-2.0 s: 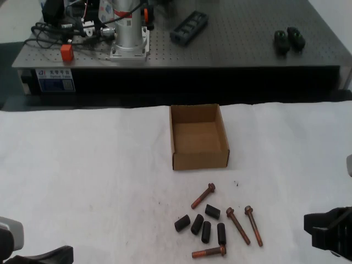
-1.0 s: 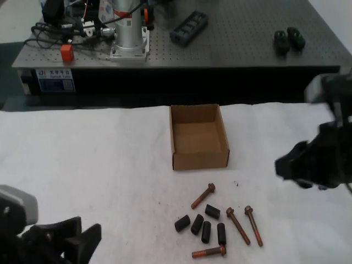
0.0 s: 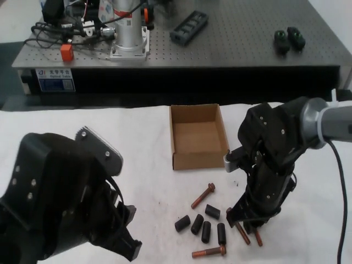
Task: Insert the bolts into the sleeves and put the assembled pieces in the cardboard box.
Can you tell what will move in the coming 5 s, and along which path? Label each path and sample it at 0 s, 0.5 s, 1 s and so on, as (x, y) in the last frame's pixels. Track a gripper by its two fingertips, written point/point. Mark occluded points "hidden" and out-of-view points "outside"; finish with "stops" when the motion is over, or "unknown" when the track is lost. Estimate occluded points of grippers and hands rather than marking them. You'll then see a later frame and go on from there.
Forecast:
copper bolt: (254, 225) (255, 226) (280, 205) (281, 170) (266, 125) (241, 57) (230, 35) (228, 40) (226, 51) (223, 71) (194, 80)
black sleeve: (182, 223) (182, 223) (182, 223) (191, 203) (206, 170) (219, 150) (217, 101) (218, 93) (220, 93) (221, 91) (194, 74)
left gripper: (113, 198)/(132, 211) (149, 199)/(162, 206) (170, 217)/(180, 223) (187, 205)/(196, 210) (202, 172)/(210, 178) (219, 155)/(224, 162) (220, 110)/(225, 117) (221, 103)/(226, 110) (223, 102)/(229, 109) (223, 99)/(228, 106) (190, 80)/(198, 84)
right gripper: (247, 229)/(260, 223) (251, 229)/(260, 226) (277, 208)/(284, 204) (278, 171)/(284, 166) (263, 125)/(268, 119) (235, 58)/(240, 51) (223, 35)/(228, 27) (221, 39)/(227, 30) (219, 48)/(226, 39) (217, 67)/(223, 58) (271, 62)/(276, 51)

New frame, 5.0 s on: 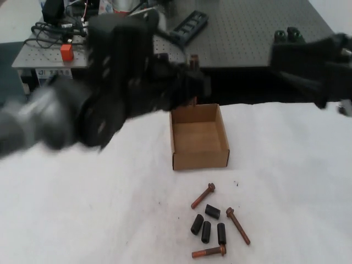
copper bolt: (194, 80) (210, 98) (213, 117) (216, 135) (217, 139) stops
copper bolt: (238, 226) (238, 226) (238, 226) (238, 226) (238, 226) (238, 226) (256, 222) (279, 218) (289, 209) (268, 186) (232, 67)
black sleeve: (194, 74) hidden hidden (216, 136) stops
black sleeve: (197, 224) (197, 224) (197, 224) (197, 224) (197, 224) (197, 224) (197, 224) (196, 224) (196, 222) (198, 215) (206, 157)
left gripper: (190, 80)/(198, 84) (205, 98)/(213, 100) (202, 104)/(213, 106) (199, 110)/(212, 112) (178, 89)/(195, 90) (163, 140)/(176, 141) (169, 173)/(183, 177) (181, 203)/(195, 209) (190, 223)/(200, 229) (194, 217)/(202, 221) (207, 160)/(212, 167)
right gripper: (271, 62)/(276, 51) (306, 124)/(309, 116) (280, 162)/(289, 158) (254, 200)/(269, 201) (227, 229)/(239, 224) (232, 232)/(242, 227) (251, 227)/(260, 222) (274, 219)/(282, 214) (285, 208)/(293, 203) (263, 184)/(270, 179) (227, 64)/(233, 56)

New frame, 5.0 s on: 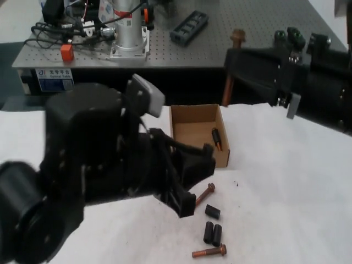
copper bolt: (232, 67) (225, 73) (223, 85) (219, 100) (209, 128) (210, 131) (211, 134) hidden (185, 151) (181, 151) (187, 150)
black sleeve: (206, 157) (212, 129) (215, 137) (214, 135) (209, 127) (210, 129) (211, 130) hidden (184, 149) (181, 149) (186, 149)
left gripper: (207, 160)/(212, 167) (213, 129)/(219, 143) (216, 136)/(222, 150) (215, 135)/(221, 147) (211, 128)/(217, 137) (209, 130)/(216, 136) (208, 131)/(216, 135) (208, 132)/(221, 136) (190, 114)/(206, 118) (152, 106)/(167, 109) (118, 127)/(132, 126)
right gripper: (227, 64)/(233, 56) (219, 69)/(226, 61) (216, 81)/(223, 72) (214, 92)/(220, 83) (216, 107)/(221, 96) (249, 122)/(253, 113) (282, 138)/(286, 130) (295, 169)/(299, 161) (269, 201)/(287, 179) (212, 208)/(230, 202) (209, 215)/(223, 209)

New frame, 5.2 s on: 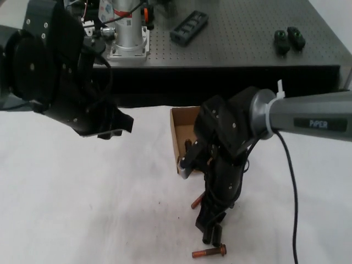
copper bolt: (203, 196) (203, 196) (203, 196) (205, 186) (210, 160) (213, 136) (214, 119) (214, 102) (213, 93) (215, 97) (219, 97)
black sleeve: hidden hidden hidden (315, 208) (305, 201) (291, 191) (257, 173) (223, 154) (212, 142) (214, 135) (219, 118)
left gripper: (105, 136)/(118, 133) (125, 149)/(141, 148) (173, 172)/(187, 175) (203, 177)/(213, 182) (207, 154)/(216, 158) (210, 132)/(218, 135) (211, 110)/(218, 116) (212, 89)/(217, 96) (211, 78)/(216, 85) (213, 80)/(218, 89) (215, 86)/(219, 96)
right gripper: (208, 218)/(221, 211) (223, 209)/(232, 202) (273, 206)/(281, 200) (311, 216)/(317, 208) (300, 210)/(305, 203) (284, 201)/(289, 194) (250, 182)/(255, 175) (216, 163)/(222, 156) (205, 152)/(211, 143) (207, 145)/(213, 137) (211, 128)/(217, 119)

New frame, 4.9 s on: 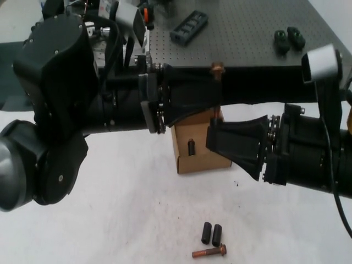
copper bolt: (217, 102) (224, 80) (203, 111) (206, 145) (206, 145) (206, 145) (206, 145) (206, 145) (206, 145) (206, 145) hidden
black sleeve: (216, 130) (225, 69) (204, 104) (205, 144) (206, 145) (206, 145) (206, 145) (206, 145) (206, 145) (206, 145) hidden
black sleeve: (217, 235) (217, 235) (217, 235) (217, 235) (217, 235) (217, 235) (217, 235) (219, 234) (255, 209) (310, 194) (328, 208)
left gripper: (215, 84)/(219, 94) (208, 93)/(212, 102) (186, 88)/(192, 96) (182, 92)/(188, 100) (172, 93)/(176, 101) (158, 102)/(162, 109) (156, 121)/(160, 129) (154, 129)/(158, 136) (164, 172)/(174, 177) (191, 224)/(204, 232) (211, 246)/(216, 258)
right gripper: (208, 140)/(214, 131) (218, 77)/(224, 70) (199, 104)/(207, 101) (201, 131)/(212, 129) (213, 153)/(226, 150) (221, 208)/(235, 205) (212, 232)/(224, 231) (215, 237)/(225, 238) (251, 213)/(261, 212) (306, 199)/(315, 197) (323, 212)/(332, 209)

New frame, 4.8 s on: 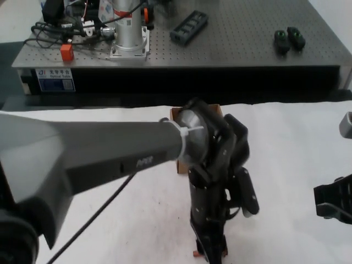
copper bolt: (211, 252) (211, 252) (214, 211) (217, 169) (206, 95) (211, 98) (214, 101) (214, 103) (213, 105) (214, 108) (215, 111)
black sleeve: (328, 208) (328, 208) (320, 189) (312, 169) (243, 201) (225, 171) (211, 148) (215, 150) (218, 153) stops
left gripper: (208, 245)/(215, 260) (215, 248)/(217, 257) (215, 203)/(220, 211) (215, 158)/(223, 164) (205, 80)/(210, 88) (210, 82)/(215, 90) (214, 83)/(219, 92) (213, 85)/(218, 94) (211, 87)/(217, 96) (212, 89)/(217, 99) (215, 93)/(218, 104)
right gripper: (323, 212)/(332, 209) (323, 212)/(332, 209) (314, 196)/(320, 190) (304, 179)/(309, 172) (239, 213)/(244, 203) (221, 183)/(226, 173) (206, 159)/(212, 149) (210, 162)/(215, 152) (213, 165)/(219, 155) stops

